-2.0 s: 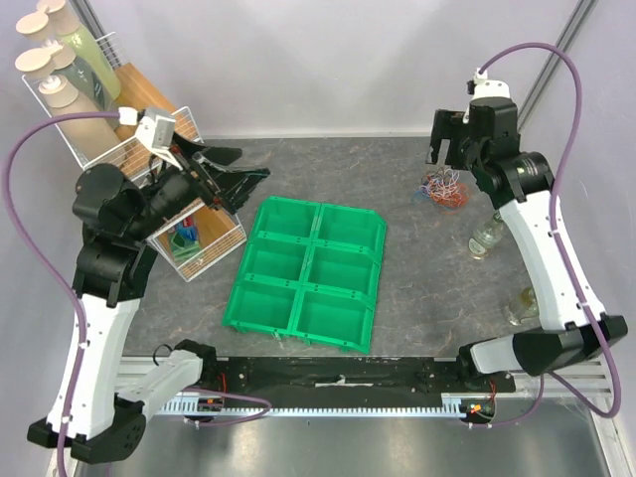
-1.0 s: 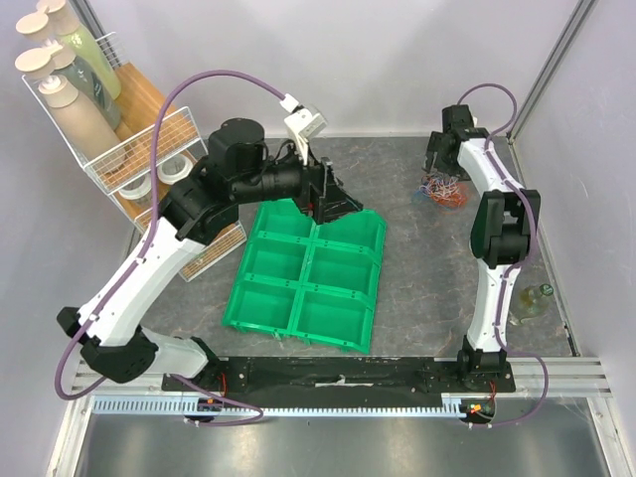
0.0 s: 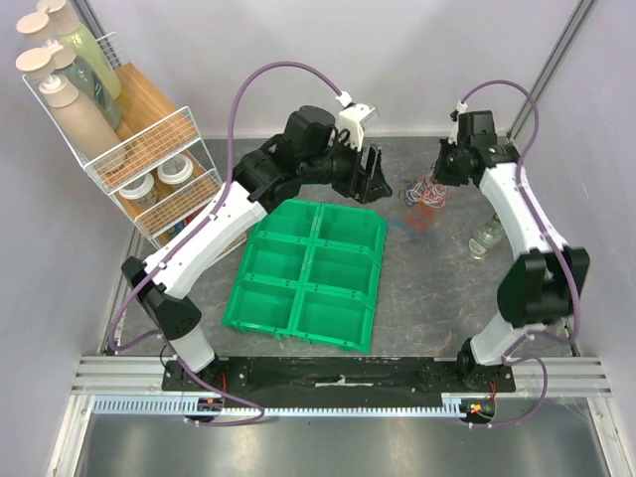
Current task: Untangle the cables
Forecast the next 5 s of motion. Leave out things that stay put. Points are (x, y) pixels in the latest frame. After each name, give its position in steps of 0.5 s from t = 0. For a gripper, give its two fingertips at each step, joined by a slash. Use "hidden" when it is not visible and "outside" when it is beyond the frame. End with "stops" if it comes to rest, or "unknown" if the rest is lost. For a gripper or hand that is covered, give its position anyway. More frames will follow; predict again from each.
tangled cable bundle: (421, 202) (433, 241) (427, 253) (424, 255) (420, 267) (412, 275) (413, 271) (411, 269) (410, 266) (421, 264) (395, 262)
orange cable: (422, 208) (433, 248) (429, 255) (426, 255) (423, 260) (420, 258) (420, 251) (418, 248) (418, 245) (422, 221) (368, 181)
orange cable: (420, 216) (430, 260) (426, 268) (423, 268) (425, 280) (422, 287) (419, 284) (416, 283) (415, 281) (422, 280) (400, 268)
robot's left gripper: (372, 181)/(391, 192) (406, 223)/(419, 232) (422, 234)/(435, 244) (430, 233)/(430, 233) (424, 229)/(424, 229) (427, 213)/(427, 213) (427, 197)/(427, 197) (427, 189)/(427, 189) (428, 184)/(428, 184) (422, 168)/(422, 168) (342, 70)/(342, 70)
robot's right gripper: (434, 181)/(434, 181) (437, 211)/(437, 211) (434, 224)/(434, 224) (434, 227)/(435, 227) (436, 238)/(465, 244) (418, 270)/(440, 277) (419, 253)/(443, 256) (427, 255)/(451, 257) (406, 253)/(427, 254) (429, 265)/(444, 269) (435, 269)/(453, 273)

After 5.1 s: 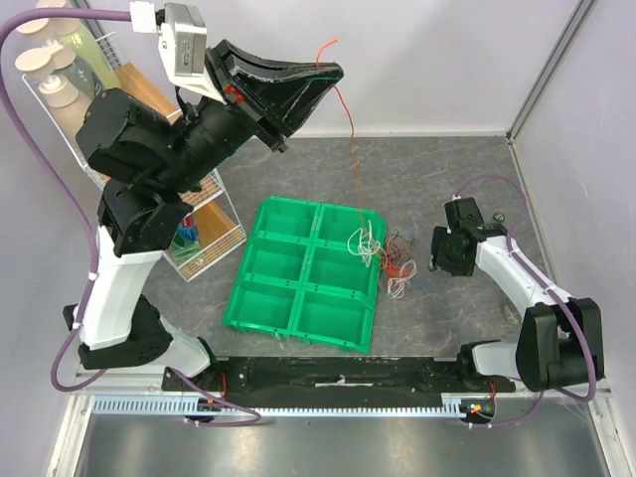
tangled cable bundle: (390, 261) (397, 276) (399, 274) (400, 272) (403, 272) (403, 273) (409, 275) (423, 278) (437, 279) stops
orange cable: (358, 174) (396, 184) (396, 183) (396, 182) (337, 150) (314, 127) (367, 157) (346, 176) (338, 168) (297, 204) (293, 214)
orange cable: (396, 266) (399, 282) (399, 282) (399, 282) (402, 284) (404, 286) (414, 289) (436, 293) (449, 290) stops
robot's left gripper: (342, 66)/(342, 66) (399, 90)/(399, 90) (404, 95)/(404, 95) (408, 104)/(408, 104) (262, 38)/(262, 38) (323, 48)/(323, 48) (348, 79)/(348, 79) (350, 104)/(350, 104) (334, 110)/(334, 110) (305, 129)/(305, 129) (293, 141)/(293, 141)
robot's right gripper: (433, 269)/(452, 273) (407, 237)/(431, 237) (395, 253)/(415, 257) (404, 274)/(404, 274) (448, 273)/(448, 273) (436, 254)/(455, 255) (384, 278)/(402, 277) (434, 292)/(444, 295) (438, 283)/(450, 285) (435, 281)/(446, 283) (434, 279)/(446, 280)

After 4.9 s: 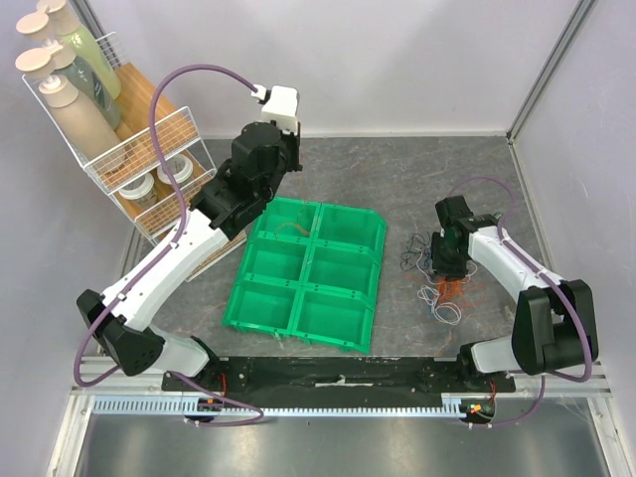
orange cable: (296, 211) (277, 231) (276, 238) (285, 244) (285, 243) (287, 240) (289, 237) (291, 238) (290, 238) (289, 236) (290, 226)
robot's left gripper: (293, 136)/(293, 136) (276, 202)/(276, 202) (273, 218)/(282, 218) (264, 245)/(280, 246) (267, 245)/(276, 246) (275, 241)/(275, 241) (293, 212)/(293, 212) (280, 212)/(299, 216) (293, 249)/(301, 251) (300, 242)/(305, 243) (299, 234)/(299, 234)

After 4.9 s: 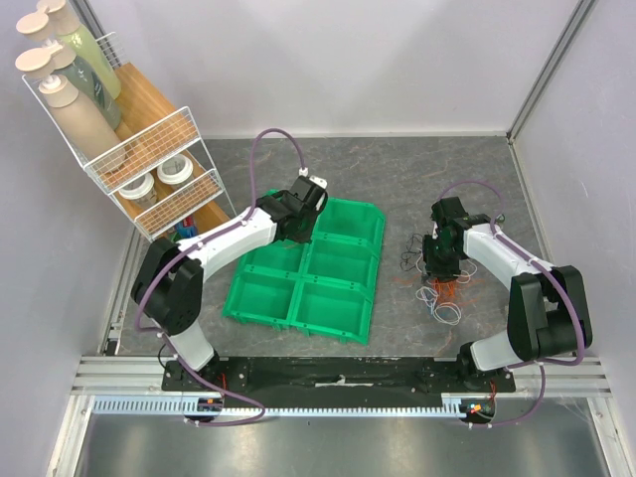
tangled cable bundle: (438, 279) (438, 279) (438, 279) (438, 279) (438, 279) (438, 272) (434, 255) (432, 258) (431, 260) (426, 264) (421, 271)
orange cable: (447, 287) (447, 287) (447, 287) (447, 287) (448, 285) (448, 269) (441, 227) (454, 211) (467, 194) (488, 177) (526, 162)
robot's left gripper: (300, 235)/(300, 235) (303, 209)/(303, 209) (291, 200)/(311, 207) (339, 219)/(354, 226) (353, 235)/(369, 243) (371, 247)/(385, 257) (395, 232)/(404, 242) (406, 222)/(425, 239) (428, 243)/(437, 248) (418, 257)/(418, 257) (410, 265)/(410, 265)
robot's right gripper: (424, 281)/(436, 283) (424, 281)/(435, 283) (427, 269)/(449, 271) (440, 269)/(462, 273) (451, 282)/(466, 287) (463, 246)/(463, 246) (470, 197)/(470, 197) (459, 185)/(459, 185) (452, 171)/(452, 171) (565, 120)/(565, 120) outside

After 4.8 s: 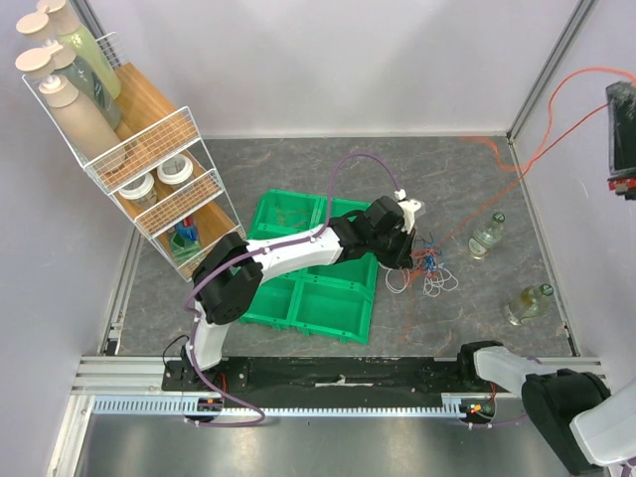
orange cable: (522, 164) (536, 157) (499, 151) (493, 162) (491, 163) (488, 168) (476, 164) (431, 165) (388, 176) (383, 174) (371, 187)
robot's left gripper: (410, 265)/(410, 265) (403, 277)/(403, 277) (402, 263)/(413, 271) (426, 218)/(441, 235) (457, 258)/(469, 275) (460, 276)/(462, 278) (492, 201)/(492, 201) (470, 172)/(470, 172) (394, 201)/(394, 201) (349, 239)/(349, 239) (338, 267)/(338, 267)
robot's right gripper: (623, 78)/(623, 78) outside (556, 82)/(556, 82) (537, 101)/(537, 101) (537, 93)/(537, 93) (534, 94)/(534, 94) (493, 166)/(493, 166) (455, 190)/(455, 190) (427, 186)/(427, 186) (449, 115)/(449, 115) (429, 132)/(429, 132)

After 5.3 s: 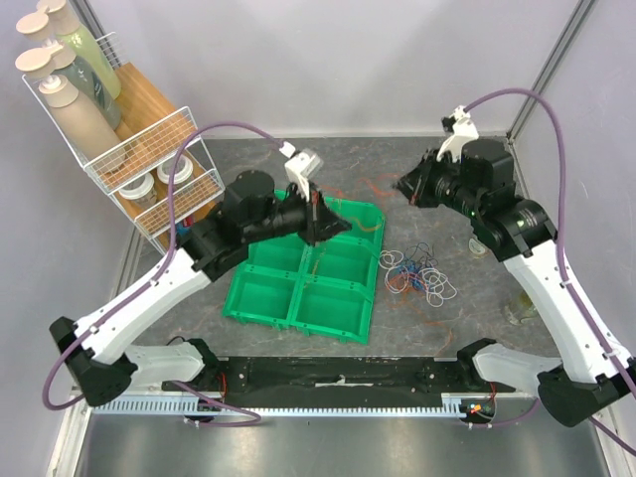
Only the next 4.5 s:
orange cable: (353, 209) (358, 232) (356, 235) (346, 229) (320, 223) (297, 218) (298, 217) (298, 217) (296, 220) (297, 223)
robot's left gripper: (351, 225)/(351, 225) (369, 215)/(371, 215) (373, 209)/(380, 209) (353, 199)/(353, 199) (312, 177)/(312, 177) (303, 191)/(303, 191) (299, 214)/(299, 214) (293, 213)/(307, 206) (286, 208)/(304, 204) (289, 222)/(296, 222)
robot's right gripper: (396, 182)/(396, 182) (376, 205)/(376, 205) (376, 215)/(376, 215) (386, 216)/(404, 216) (399, 221)/(419, 221) (406, 218)/(428, 216) (406, 218)/(427, 216) (408, 218)/(429, 217) (404, 220)/(425, 218) (402, 219)/(423, 217)

